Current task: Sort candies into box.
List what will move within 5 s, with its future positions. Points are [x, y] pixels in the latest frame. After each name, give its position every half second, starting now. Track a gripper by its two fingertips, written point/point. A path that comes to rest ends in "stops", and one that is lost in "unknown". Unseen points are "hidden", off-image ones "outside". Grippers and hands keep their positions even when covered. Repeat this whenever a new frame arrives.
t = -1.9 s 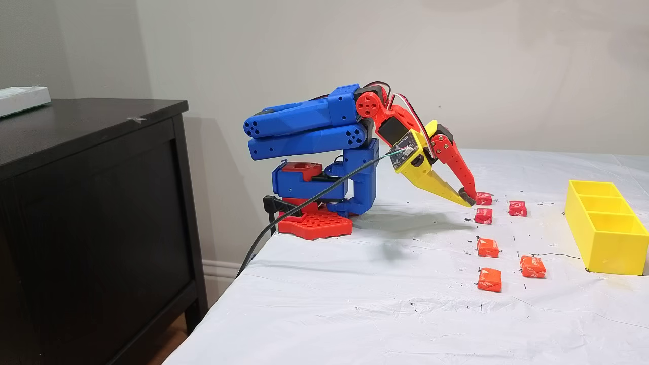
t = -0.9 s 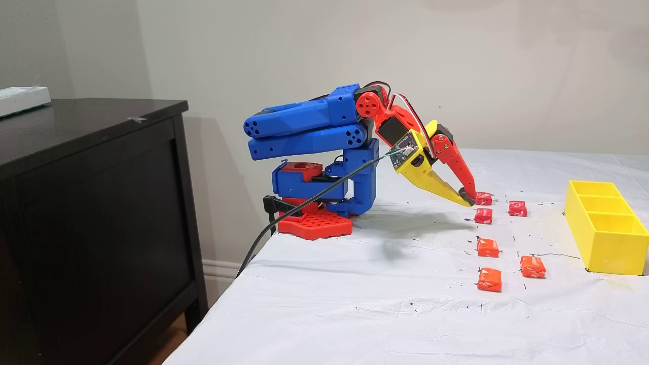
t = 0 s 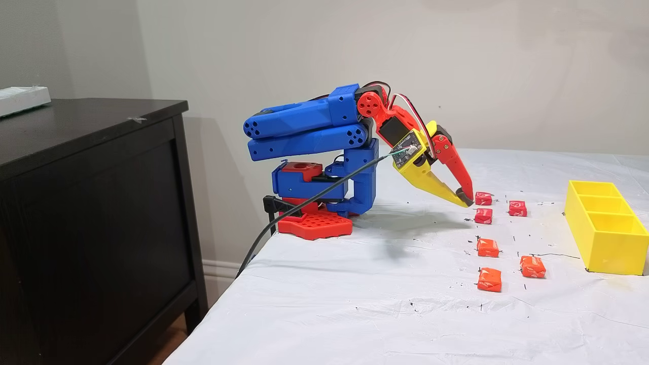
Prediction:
yellow and red gripper: [467, 207]/[472, 204] [461, 188]/[467, 186] [456, 173]/[462, 171] [464, 158]/[471, 156] [471, 165]/[492, 163] [470, 178]/[509, 175] [466, 185]/[512, 181] [464, 194]/[511, 190] [465, 199]/[513, 194] [467, 202]/[508, 197] [467, 203]/[492, 199]

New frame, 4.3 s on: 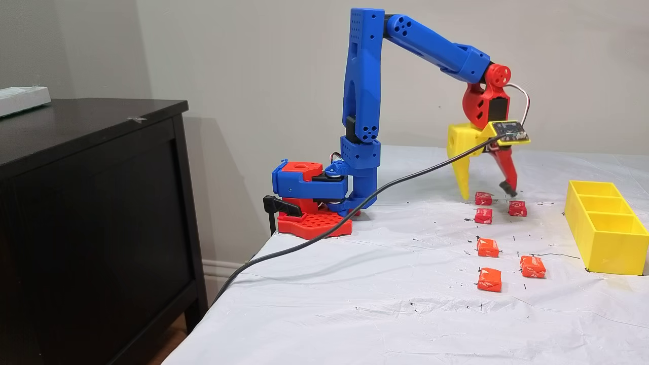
red wrapped candy: [484, 199] [481, 199] [487, 191] [533, 154] [585, 138] [583, 167] [582, 175] hidden hidden hidden hidden
yellow and red gripper: [467, 202]/[514, 196] [467, 203]/[498, 198] [476, 197]/[495, 192] [526, 163]/[544, 156] [579, 146]/[598, 136] [577, 175]/[596, 167] [576, 184]/[599, 175] [577, 185]/[613, 170] [578, 172]/[591, 166] [549, 173]/[556, 172] [512, 178]/[520, 178]

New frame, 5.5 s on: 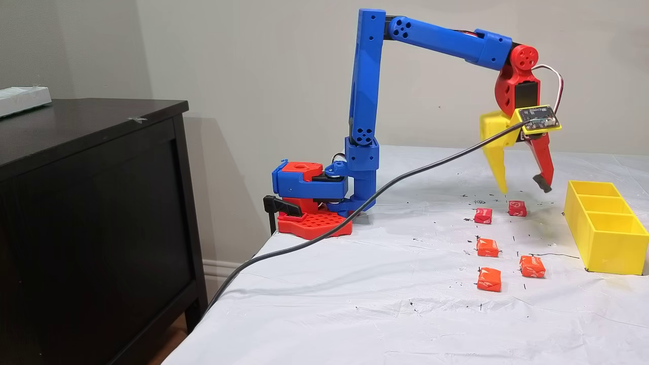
red wrapped candy: [517, 208] [517, 208] [518, 204] [519, 199] [556, 176] [606, 153] [607, 182] [602, 187] [597, 193] hidden hidden
yellow and red gripper: [505, 195]/[549, 191] [504, 206]/[550, 203] [507, 205]/[541, 202] [509, 205]/[532, 201] [547, 184]/[567, 177] [598, 162]/[618, 152] [598, 190]/[619, 183] [593, 195]/[615, 189] [588, 201]/[610, 194] [575, 186]/[593, 181] [560, 167]/[573, 163]

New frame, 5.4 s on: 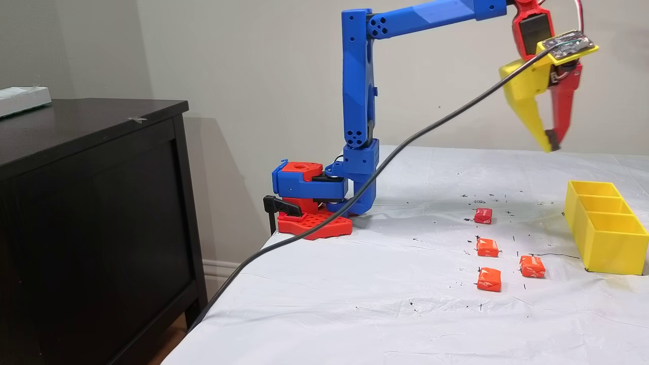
red wrapped candy: [484, 216] [484, 216] [484, 216] [484, 216] [484, 216] [486, 210] [512, 199] [573, 185] [600, 190] [611, 203] [615, 221]
yellow and red gripper: [549, 152]/[557, 149] [514, 175]/[539, 174] [479, 198]/[522, 199] [469, 212]/[516, 211] [469, 219]/[519, 219] [474, 215]/[506, 214] [501, 206]/[523, 203] [564, 194]/[587, 188] [591, 201]/[616, 191] [602, 214]/[627, 204] [603, 219]/[638, 208]

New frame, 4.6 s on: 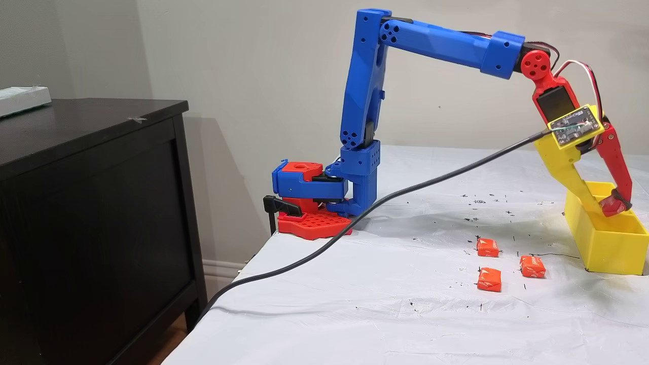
red wrapped candy: [612, 206] [616, 225] hidden hidden hidden hidden hidden hidden hidden hidden hidden
orange wrapped candy: [488, 247] [488, 247] [488, 247] [488, 247] [488, 247] [488, 247] [488, 247] [488, 247] [489, 247] [492, 246] [543, 192]
yellow and red gripper: [603, 217]/[629, 207] [602, 219]/[640, 209] [594, 218]/[636, 208] [556, 214]/[576, 211] [507, 221]/[528, 221] [469, 234]/[513, 234] [469, 240]/[522, 239] [469, 248]/[518, 248] [474, 252]/[510, 251] [481, 253]/[504, 250] [533, 199]/[556, 192]

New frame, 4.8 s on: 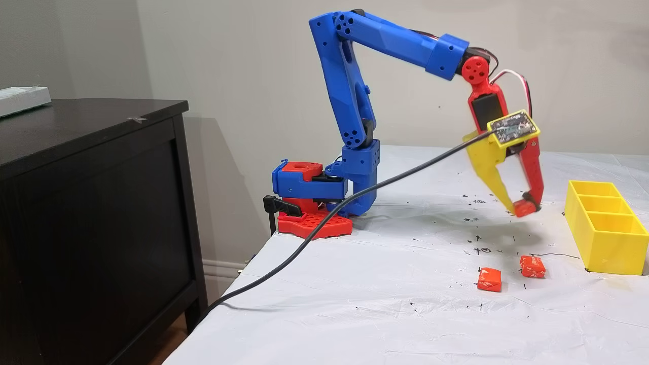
orange wrapped candy: [524, 208] [570, 168] [585, 161] [584, 172] hidden hidden hidden hidden hidden hidden hidden
yellow and red gripper: [514, 215]/[537, 209] [561, 175]/[583, 166] [577, 168]/[600, 158] [576, 180]/[604, 168] [578, 181]/[617, 159] [575, 178]/[583, 175] [563, 203]/[572, 201] [546, 225]/[569, 223] [523, 245]/[577, 239] [518, 257]/[580, 248] [523, 261]/[585, 249]

